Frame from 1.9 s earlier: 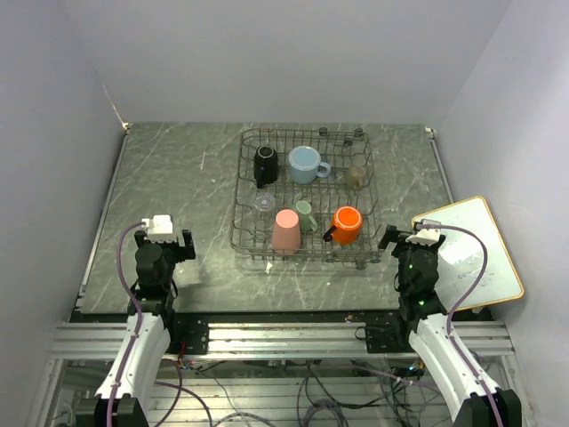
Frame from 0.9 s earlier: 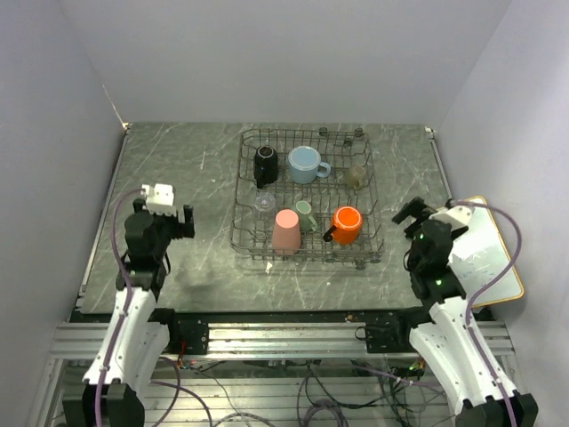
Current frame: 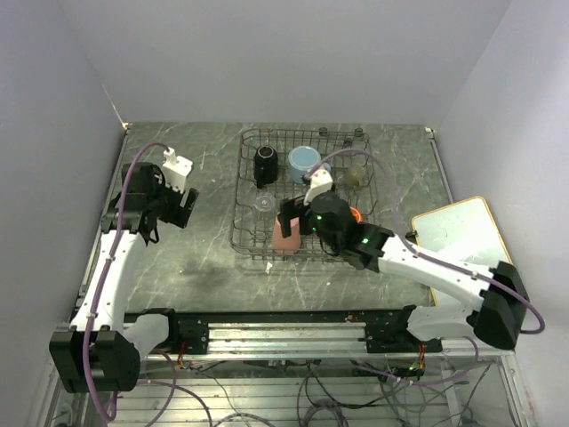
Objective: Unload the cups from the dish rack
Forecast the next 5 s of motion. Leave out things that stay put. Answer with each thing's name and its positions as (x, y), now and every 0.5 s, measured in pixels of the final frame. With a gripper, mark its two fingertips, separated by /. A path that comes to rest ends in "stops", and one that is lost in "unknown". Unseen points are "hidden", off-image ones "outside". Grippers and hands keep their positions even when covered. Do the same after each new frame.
pink cup: (286, 232) (286, 232) (286, 232) (284, 222) (273, 188) (253, 194) (239, 200) (226, 203) (217, 185) (213, 170) (210, 158)
robot's left gripper: (164, 199)/(189, 211) (164, 200)/(187, 215) (165, 200)/(189, 215) (170, 201)/(195, 218) (186, 200)/(207, 224) (201, 188)/(219, 221) (203, 183)/(219, 214) (207, 186)/(213, 196) (200, 181)/(201, 182) (181, 149)/(182, 150) (200, 160)/(201, 160)
robot's right gripper: (279, 215)/(310, 204) (269, 226)/(298, 213) (273, 226)/(296, 216) (276, 221)/(296, 212) (269, 173)/(290, 169) (260, 177)/(270, 180) (254, 180)/(258, 187) (238, 185)/(240, 194) (255, 168)/(264, 185) (296, 167)/(316, 180) (303, 177)/(327, 188)

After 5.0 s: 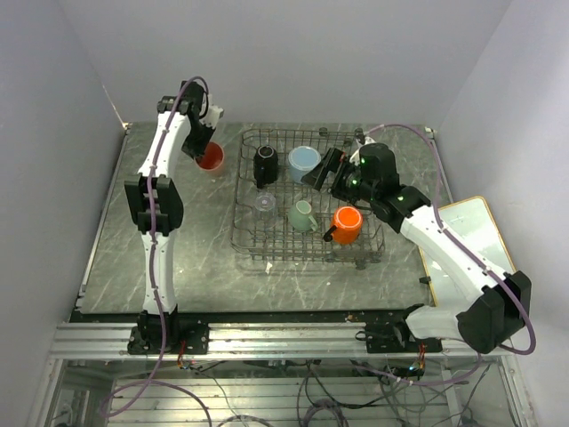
clear glass: (265, 212) (265, 212) (265, 212) (265, 212) (265, 212) (264, 210) (268, 199) (266, 195) (256, 198) (239, 202) (228, 190)
robot's left gripper: (200, 161)/(201, 161) (199, 164)/(201, 165) (182, 133)/(205, 142) (168, 146)/(198, 159) (170, 167)/(200, 180) (179, 181)/(207, 194) (195, 194)/(216, 216) (207, 179)/(225, 210) (215, 175)/(230, 206) (224, 184)/(230, 195) (217, 177)/(217, 177)
robot's right gripper: (303, 178)/(328, 188) (300, 184)/(324, 193) (275, 199)/(304, 200) (253, 205)/(283, 196) (251, 211)/(278, 201) (252, 210)/(274, 201) (257, 186)/(280, 181) (258, 187)/(272, 187) (252, 190)/(252, 197) (233, 194)/(230, 204) (239, 175)/(247, 188)

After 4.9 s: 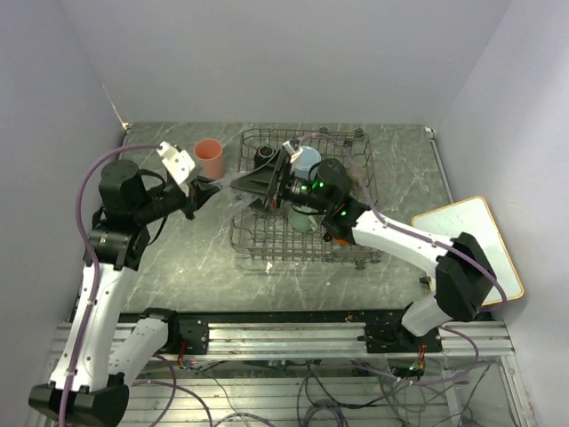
clear glass: (233, 192) (189, 177) (166, 166) (177, 164) (183, 165) stops
orange mug: (345, 225) (345, 225) (345, 225) (345, 225) (345, 225) (345, 225) hidden hidden hidden hidden (271, 176)
robot's left gripper: (219, 183)/(219, 183) (167, 168)/(167, 168) (155, 168)/(155, 168) (168, 168)/(168, 168) (164, 160)/(184, 162) (143, 139)/(168, 141) (150, 152)/(176, 155) (152, 152)/(178, 156) (154, 153)/(179, 158) (161, 159)/(185, 169) (181, 185)/(199, 209)
robot's right gripper: (233, 182)/(237, 196) (287, 165)/(312, 174) (320, 191)/(351, 199) (334, 214)/(366, 221) (335, 227)/(367, 233) (318, 226)/(344, 233) (324, 225)/(339, 230) (337, 233)/(347, 236) (339, 233)/(342, 234) (333, 218)/(335, 219) (301, 189)/(303, 190)

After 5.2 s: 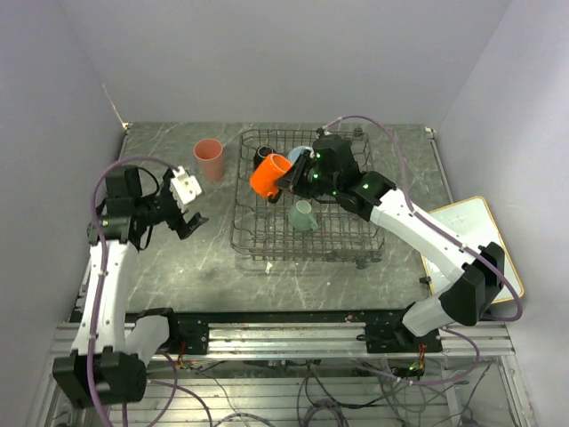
orange mug: (271, 176) (237, 194) (222, 199) (217, 201) (204, 199) (200, 204) (203, 202) stops
robot's left gripper: (193, 189)/(208, 218) (203, 185)/(217, 216) (204, 188)/(213, 208) (201, 189)/(203, 191) (185, 179)/(187, 182) (187, 200)/(188, 201) (194, 193)/(195, 195) (189, 167)/(203, 184) (179, 143)/(201, 166) (188, 169)/(208, 190) (192, 161)/(212, 182)
robot's right gripper: (277, 184)/(279, 185) (248, 200)/(249, 201) (235, 207)/(236, 209) (229, 208)/(229, 211) (259, 183)/(270, 202) (299, 190)/(322, 204) (310, 197)/(336, 208) (304, 206)/(333, 209) (300, 224)/(323, 216) (300, 220)/(313, 214) (298, 221)/(311, 216)

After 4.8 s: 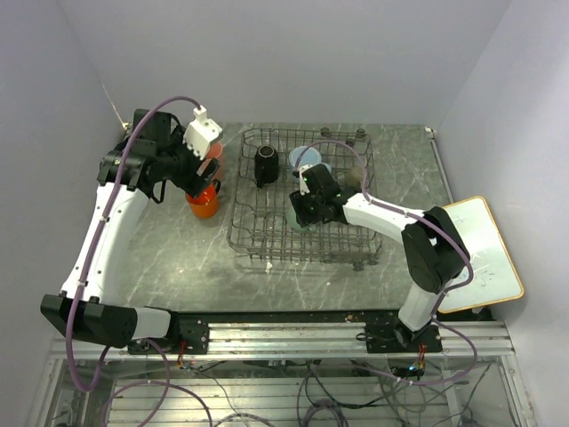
green mug: (300, 217) (300, 217) (300, 217) (300, 216) (282, 195) (249, 206) (230, 213) (222, 215) (220, 216) (170, 198) (152, 195)
robot's left gripper: (190, 163)/(210, 184) (192, 162)/(213, 182) (190, 161)/(211, 181) (193, 175)/(213, 196) (204, 200)/(219, 228) (210, 194)/(222, 222) (209, 192)/(219, 217) (213, 199)/(215, 206) (212, 201)/(212, 202) (158, 191)/(159, 192) (139, 199)/(141, 200)
robot's right gripper: (299, 221)/(311, 215) (300, 230)/(318, 223) (303, 228)/(314, 224) (306, 226)/(308, 226) (290, 208)/(291, 208) (257, 223)/(258, 223) (239, 233)/(240, 233) (231, 236)/(231, 237) (229, 234)/(230, 236) (281, 169)/(294, 179) (296, 178)/(317, 186)

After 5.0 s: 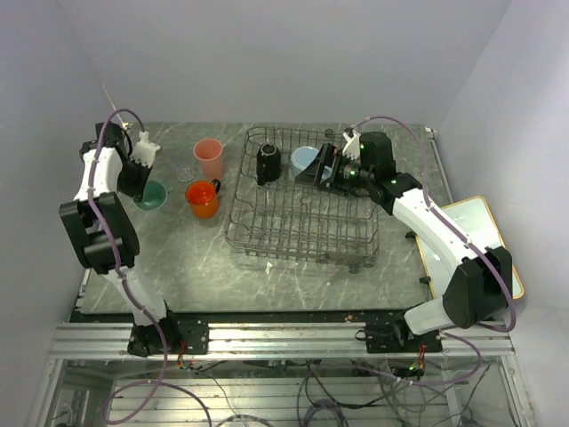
black mug: (269, 163) (269, 163) (269, 163) (269, 163) (269, 163) (269, 163) (268, 161) (265, 149) (254, 185) (232, 197) (212, 206)
robot's left gripper: (140, 199)/(141, 200) (146, 200)/(147, 201) (133, 185)/(152, 191) (121, 160)/(148, 173) (142, 199)/(165, 212) (143, 197)/(166, 212) (145, 199)/(167, 216) (158, 211)/(178, 232) (171, 208)/(189, 236) (184, 202)/(198, 236) (181, 190)/(197, 219)
robot's right gripper: (297, 178)/(317, 186) (298, 178)/(320, 185) (295, 169)/(320, 174) (252, 176)/(279, 174) (258, 173)/(278, 173) (268, 178)/(278, 178) (270, 176)/(273, 175) (269, 158)/(273, 157) (262, 195)/(266, 195) (246, 213)/(248, 215) (221, 215)/(222, 218)

